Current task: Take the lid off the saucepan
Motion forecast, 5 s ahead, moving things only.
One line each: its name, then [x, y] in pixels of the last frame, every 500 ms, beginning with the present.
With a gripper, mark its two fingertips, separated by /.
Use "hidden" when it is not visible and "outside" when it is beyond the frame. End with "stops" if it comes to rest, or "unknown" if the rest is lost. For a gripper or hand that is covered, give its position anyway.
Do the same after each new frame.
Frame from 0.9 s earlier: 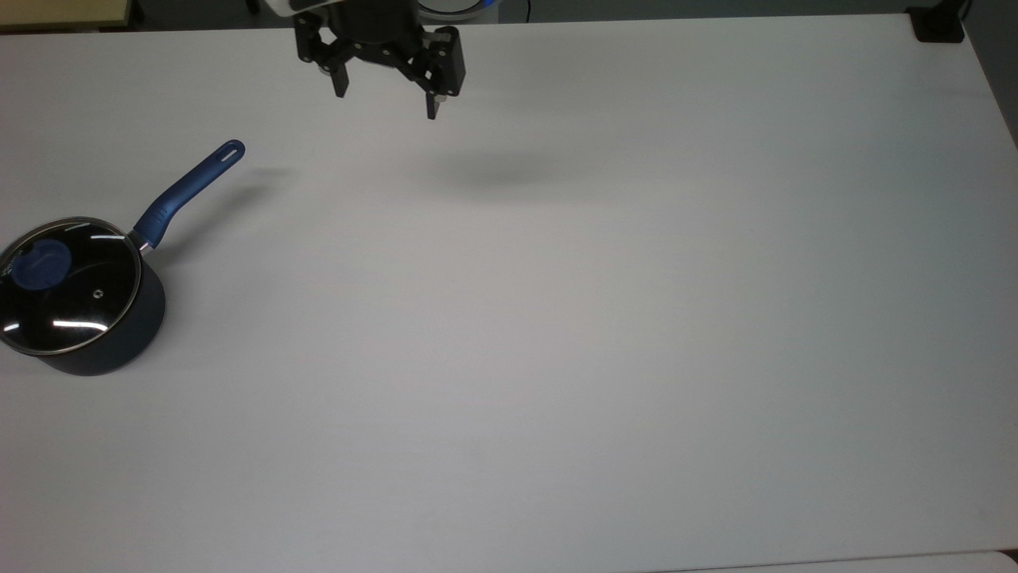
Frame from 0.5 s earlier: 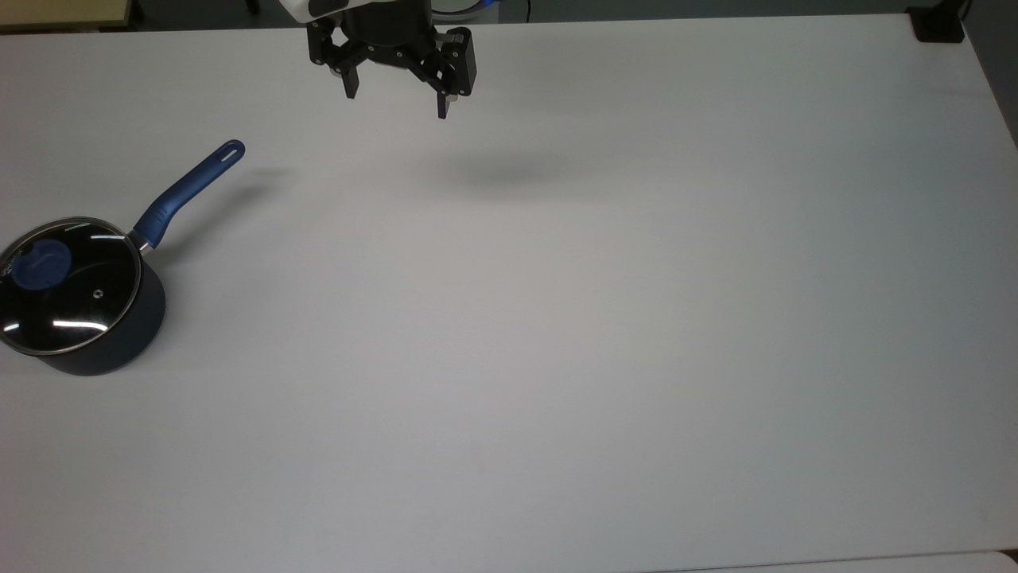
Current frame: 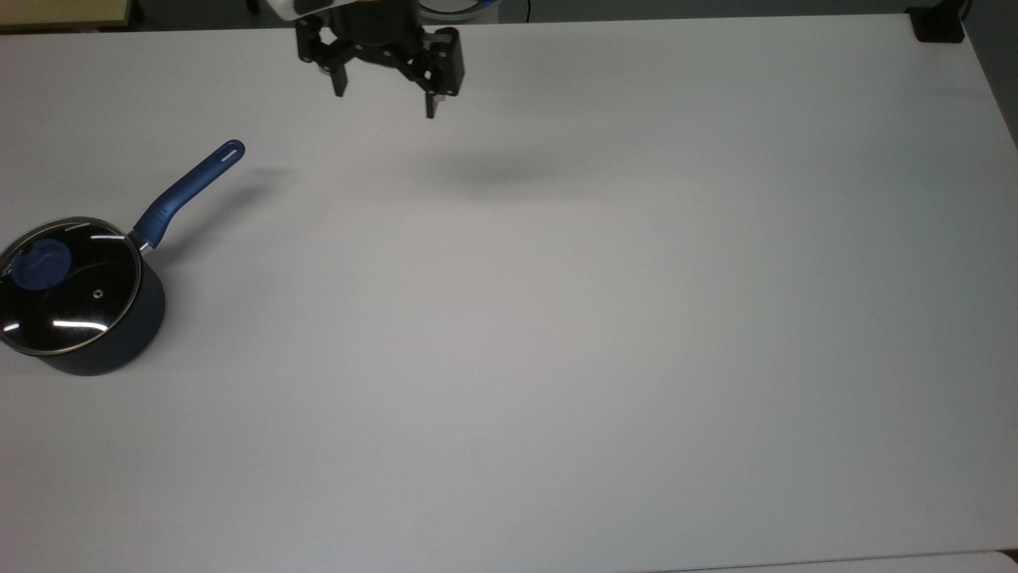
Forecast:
glass lid with blue knob: [64, 285] [64, 285] [64, 285] [64, 285] [64, 285] [64, 285] [61, 283] [66, 278] [169, 258] [318, 217] [404, 199]
gripper: [342, 91]/[425, 110] [192, 103]/[263, 137] [62, 170]/[115, 213] [32, 228]/[82, 270] [16, 239]/[62, 281] [23, 251]/[59, 284] [25, 257]/[56, 285] [20, 251]/[53, 278] [128, 236]/[169, 258] [297, 199]/[342, 211] [396, 182]/[439, 188]

